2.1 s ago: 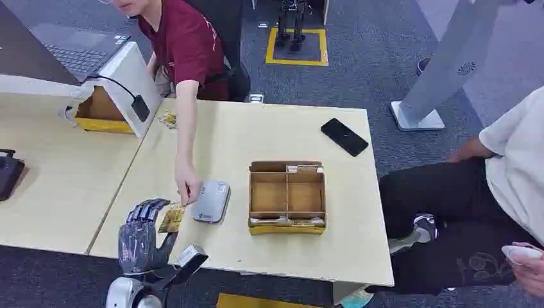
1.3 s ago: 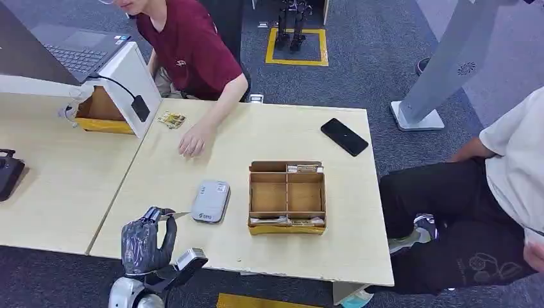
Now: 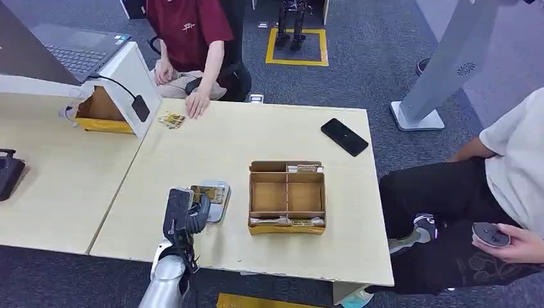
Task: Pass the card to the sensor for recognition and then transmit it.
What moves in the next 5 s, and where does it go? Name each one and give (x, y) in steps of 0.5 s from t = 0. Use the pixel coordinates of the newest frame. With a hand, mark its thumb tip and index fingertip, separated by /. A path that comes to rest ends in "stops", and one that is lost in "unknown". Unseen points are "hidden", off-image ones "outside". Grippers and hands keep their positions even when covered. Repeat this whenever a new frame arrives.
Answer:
yellow printed card: (207, 194) (204, 195) (202, 195) (199, 196) (196, 197) (191, 199) (192, 198) (200, 197) (195, 188) (182, 173) (169, 159)
robot hand: (205, 197)/(196, 191) (202, 197)/(195, 191) (200, 197)/(193, 191) (197, 197)/(190, 191) (190, 198)/(186, 191) (186, 201)/(182, 193) (189, 202)/(183, 195) (197, 202)/(188, 198) (192, 193)/(182, 190) (179, 179)/(168, 175) (166, 165)/(154, 160)
left hand of person in maroon: (173, 73)/(168, 83) (176, 75)/(172, 84) (179, 77)/(176, 86) (187, 83)/(186, 91) (214, 100)/(219, 112) (208, 96)/(212, 108) (194, 91)/(194, 100) (176, 85)/(173, 94) outside outside outside
right hand of person in maroon: (187, 105)/(189, 116) (188, 104)/(189, 114) (188, 103)/(189, 112) (190, 100)/(190, 108) (196, 90)/(192, 98) (199, 93)/(195, 101) (199, 95)/(194, 103) (195, 97)/(189, 103) (193, 99)/(188, 106) (192, 102)/(191, 111) (191, 105)/(193, 116)
hand of person in white: (498, 225)/(473, 242) (490, 229)/(467, 246) (482, 232)/(462, 250) (475, 235)/(456, 254) (468, 238)/(451, 257) (462, 235)/(447, 252) (476, 235)/(457, 249) (502, 237)/(475, 246) (503, 229)/(475, 235) (486, 214)/(463, 219) (470, 199)/(452, 203)

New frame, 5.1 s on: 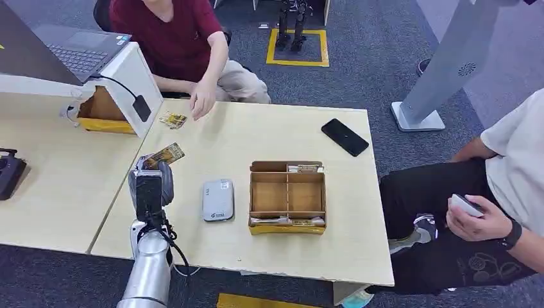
yellow printed card: (167, 156) (167, 151) (167, 150) (182, 116) hidden hidden hidden (248, 53) (247, 37) (242, 35) (227, 47)
robot hand: (163, 163)/(151, 157) (162, 159)/(150, 154) (165, 158)/(152, 153) (202, 165)/(178, 141) (269, 219)/(259, 172) (295, 252)/(302, 202) (291, 254)/(304, 209) (287, 255)/(304, 215) (282, 253)/(298, 213) (276, 243)/(286, 201) (272, 237)/(281, 191)
left hand of person in maroon: outside (201, 93)/(202, 100) (192, 94)/(192, 100) (184, 92)/(185, 99) (189, 92)/(192, 98) (197, 92)/(200, 98) (200, 92)/(203, 98) (203, 92)/(205, 99) (206, 91)/(207, 98) (206, 90)/(208, 97) (209, 81)/(204, 91)
right hand of person in maroon: (191, 105)/(194, 117) (183, 138)/(190, 144) (182, 138)/(182, 147) (194, 110)/(193, 118) (216, 81)/(216, 88) (231, 69)/(233, 75) (241, 59)/(244, 65) (248, 47)/(252, 52) (244, 31)/(249, 35) (237, 30)/(244, 32) (222, 43)/(230, 45)
hand of person in white: (467, 197)/(450, 200) (465, 192)/(448, 197) (469, 193)/(450, 204) (511, 180)/(497, 188) (530, 170)/(523, 181) (511, 176)/(507, 191) (489, 188)/(486, 202) (472, 198)/(470, 211) (472, 198)/(470, 211) (476, 196)/(474, 210) (489, 189)/(486, 203)

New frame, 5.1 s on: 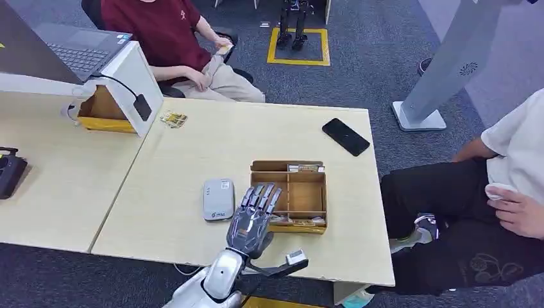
yellow printed card: (224, 49) (182, 93) (175, 112) (176, 117) (176, 117) (176, 117) (176, 117) (176, 117) (176, 117) hidden (176, 117)
pale printed card: (269, 220) hidden (269, 220) (269, 220) (269, 220) (269, 220) (270, 218) (272, 215) (269, 209) (238, 135) (177, 57)
robot hand: (271, 236)/(280, 189) (284, 241)/(293, 195) (282, 239)/(288, 191) (278, 236)/(282, 188) (274, 235)/(278, 187) (271, 233)/(275, 188) (269, 223)/(274, 203) (270, 219)/(273, 212) (271, 213)/(274, 205) (240, 136)/(242, 125) outside
left hand of person in maroon: (209, 79)/(203, 89) (206, 82)/(199, 93) outside outside outside (225, 91)/(232, 99) (222, 87)/(227, 96) (219, 84)/(222, 94) (218, 85)/(222, 94) outside (228, 88)/(228, 98)
right hand of person in maroon: (218, 45)/(228, 48) (186, 84)/(190, 89) (178, 95)/(186, 102) (180, 96)/(187, 104) (185, 95)/(186, 104) (189, 94)/(186, 103) (199, 102)/(202, 110) (215, 117)/(226, 124) (221, 127)/(232, 132) outside (168, 46)/(179, 37)
hand of person in white: (491, 188)/(488, 202) (493, 190)/(491, 204) (490, 192)/(488, 206) (488, 194)/(487, 207) (487, 197)/(487, 208) (487, 200)/(486, 209) (494, 196)/(492, 205) (502, 191)/(498, 200) outside outside (513, 155)/(507, 168)

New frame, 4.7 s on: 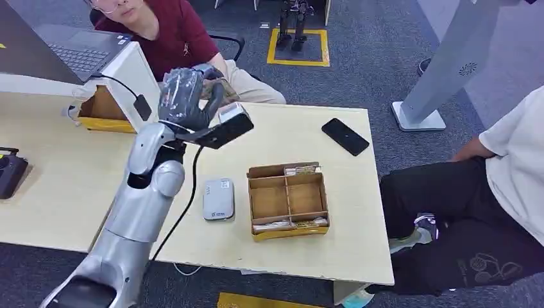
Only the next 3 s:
pale printed card: (218, 88) (150, 36) (151, 11) (186, 74) (188, 112) (179, 118) (173, 122)
robot hand: (218, 87)/(220, 75) outside (158, 7)/(139, 2) outside outside (109, 207)/(53, 175) outside
left hand of person in maroon: outside (228, 88)/(228, 98) (228, 88)/(229, 98) (228, 90)/(231, 100) (223, 90)/(226, 100) (213, 84)/(214, 94) (201, 75)/(197, 86)
right hand of person in maroon: outside (168, 46)/(179, 37) (156, 15)/(158, 8) (189, 70)/(185, 80) (192, 104)/(196, 111) (178, 110)/(182, 119) (166, 112)/(169, 123)

